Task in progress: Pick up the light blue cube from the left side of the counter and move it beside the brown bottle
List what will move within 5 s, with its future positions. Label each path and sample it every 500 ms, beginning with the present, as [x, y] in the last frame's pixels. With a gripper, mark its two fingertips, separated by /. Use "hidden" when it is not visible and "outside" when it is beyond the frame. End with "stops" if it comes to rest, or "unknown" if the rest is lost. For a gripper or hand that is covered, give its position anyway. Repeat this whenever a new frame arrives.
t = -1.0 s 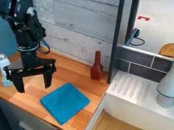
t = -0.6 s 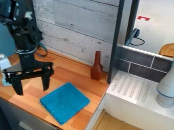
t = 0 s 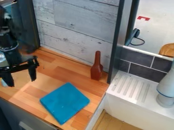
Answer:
light blue cube: [7, 81] [7, 81] [7, 81] [7, 81] [7, 80] [8, 79] [8, 78] [28, 61] [52, 55] [68, 62] [73, 68]
black robot gripper: [12, 86]/[33, 81] [13, 82]/[33, 76] [14, 77]/[33, 72] [7, 78]/[25, 74] [3, 79]/[19, 75] [2, 79]/[17, 76] [1, 80]/[15, 77] [22, 64]/[35, 61] [46, 57]/[58, 55] [63, 64]/[74, 62] [68, 70]/[79, 69]

